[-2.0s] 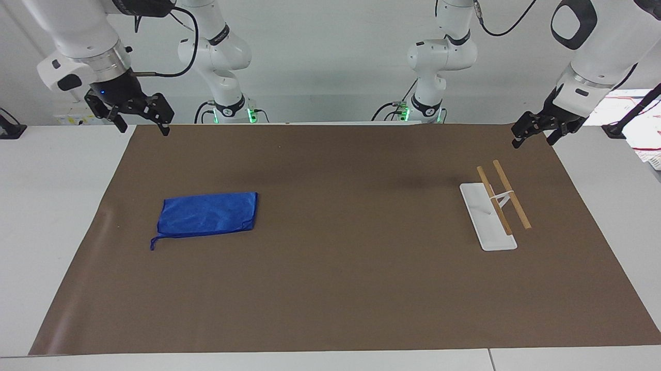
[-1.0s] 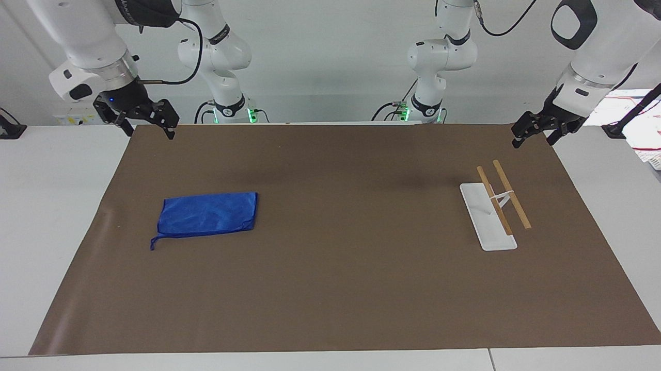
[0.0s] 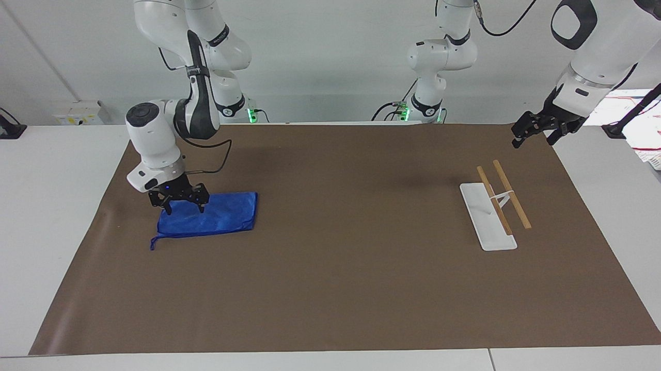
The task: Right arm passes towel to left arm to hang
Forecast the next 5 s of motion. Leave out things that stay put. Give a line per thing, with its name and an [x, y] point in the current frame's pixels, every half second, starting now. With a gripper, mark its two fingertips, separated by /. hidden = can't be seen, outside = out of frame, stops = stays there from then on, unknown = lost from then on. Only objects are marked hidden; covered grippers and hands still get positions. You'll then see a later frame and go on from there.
blue towel: [208, 214] [208, 214] [208, 214] [208, 214] [210, 205] [254, 179] [342, 156] [383, 139] [394, 135] stops
robot's left gripper: [517, 145]/[549, 142] [517, 145]/[549, 142] [517, 145]/[549, 142] [517, 145]/[549, 142] [517, 145]/[549, 142] [517, 145]/[549, 142] [497, 148]/[525, 146] [462, 151]/[475, 136] [445, 149]/[443, 125] [420, 148]/[416, 122] [414, 151]/[406, 126]
robot's right gripper: [171, 214]/[202, 212] [172, 213]/[200, 212] [178, 215]/[202, 213] [191, 214]/[195, 213] [196, 193]/[201, 192] [250, 164]/[254, 164] [340, 144]/[343, 141] [385, 123]/[388, 120] [399, 122]/[401, 119] stops

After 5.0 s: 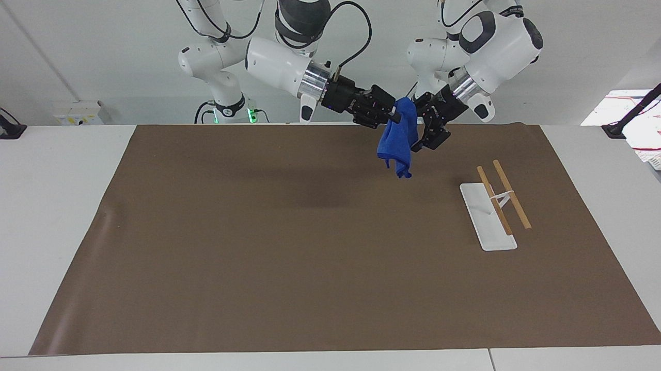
blue towel: [399, 136] [402, 135] [406, 135] [405, 137] [406, 152] [424, 169] [439, 174] [459, 176] [499, 181] [504, 190] [507, 196]
robot's left gripper: [414, 150]/[406, 125] [418, 156]/[407, 134] [417, 151]/[417, 150] [420, 150]/[420, 150] [430, 152]/[430, 151] [456, 155]/[456, 154] [459, 154]/[459, 154] [489, 153]/[488, 153] [525, 160]/[525, 160] [544, 173]/[544, 173] [561, 190]/[561, 189]
robot's right gripper: [401, 123]/[403, 120] [405, 121]/[408, 118] [405, 121]/[408, 118] [405, 121]/[407, 118] [391, 131]/[404, 117] [338, 171]/[360, 150] [259, 209]/[286, 196] [183, 202]/[216, 196] [150, 145]/[186, 148] [114, 116]/[147, 123] [120, 121]/[155, 127]

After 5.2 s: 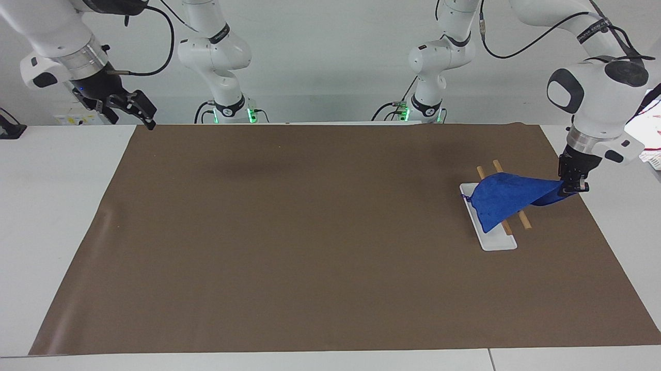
robot's left gripper: [563, 194]/[563, 194] [568, 201]/[564, 191] [572, 205]/[569, 181] [527, 208]/[547, 191] [498, 183]/[526, 173] [498, 155]/[528, 149] [495, 149]/[526, 145] [493, 145]/[525, 140] [500, 143]/[533, 139] stops
robot's right gripper: [116, 121]/[151, 127] [121, 125]/[159, 129] [131, 125]/[170, 128] [134, 125]/[173, 128] [133, 127]/[172, 129] [134, 127]/[173, 129] [134, 127]/[174, 129] [134, 128]/[173, 130] stops

